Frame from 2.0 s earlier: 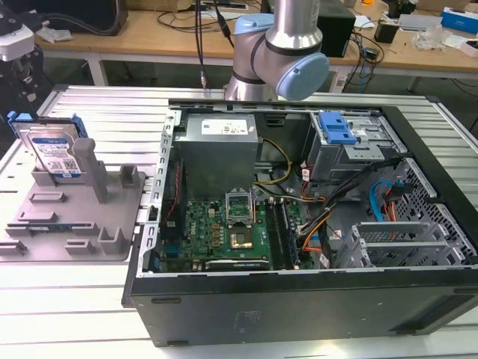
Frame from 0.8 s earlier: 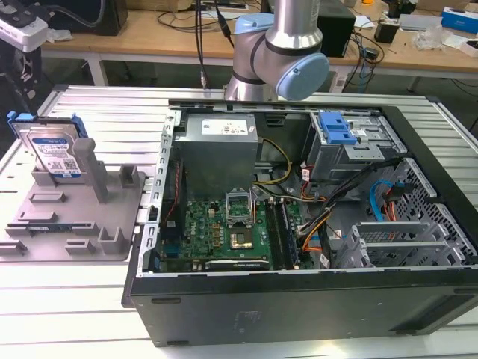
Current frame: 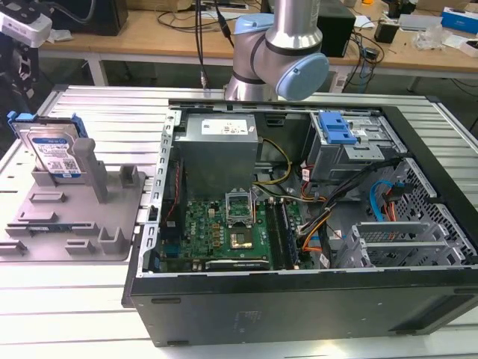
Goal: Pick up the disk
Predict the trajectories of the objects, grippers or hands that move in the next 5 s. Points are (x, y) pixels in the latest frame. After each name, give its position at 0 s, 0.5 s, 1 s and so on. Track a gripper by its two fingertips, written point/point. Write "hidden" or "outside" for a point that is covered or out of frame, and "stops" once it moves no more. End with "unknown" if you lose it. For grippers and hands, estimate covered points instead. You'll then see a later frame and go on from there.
black robot gripper: (23, 123)/(30, 117) (22, 123)/(29, 117) (21, 124)/(28, 116) (20, 125)/(27, 116) (19, 126)/(27, 116) (19, 127)/(27, 115) (18, 128)/(28, 115) (17, 127)/(27, 114) (16, 125)/(25, 113) (14, 123)/(24, 111) (13, 122)/(23, 110)

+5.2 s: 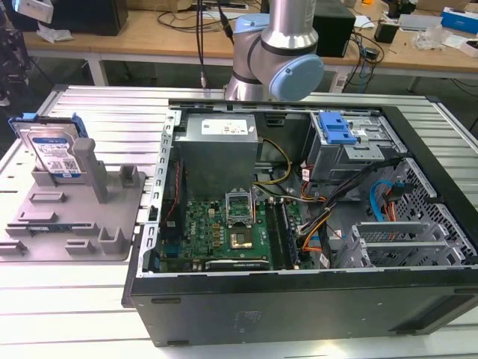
black robot gripper: (13, 121)/(22, 109) (13, 121)/(22, 109) (13, 122)/(23, 110) (14, 122)/(24, 110) (16, 122)/(25, 111) (17, 123)/(25, 111) (19, 125)/(27, 114) (21, 127)/(28, 116) stops

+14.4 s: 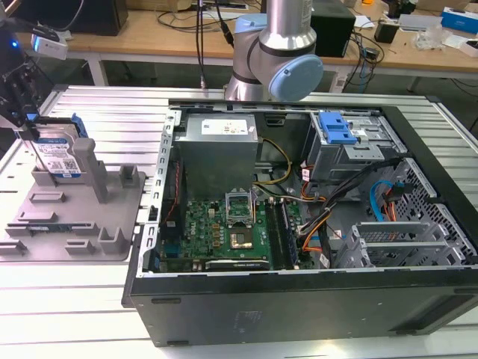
hard disk in blue caddy: (55, 150) (55, 150) (54, 147) (51, 139) (46, 127) (40, 113) (33, 96) (26, 78) (18, 59) (10, 40) (1, 19)
black robot gripper: (31, 140)/(34, 132) (31, 140)/(34, 132) (29, 137)/(33, 129) (24, 127)/(27, 120) (16, 113)/(20, 106) (7, 96)/(11, 89) (1, 85)/(5, 78) outside outside outside outside

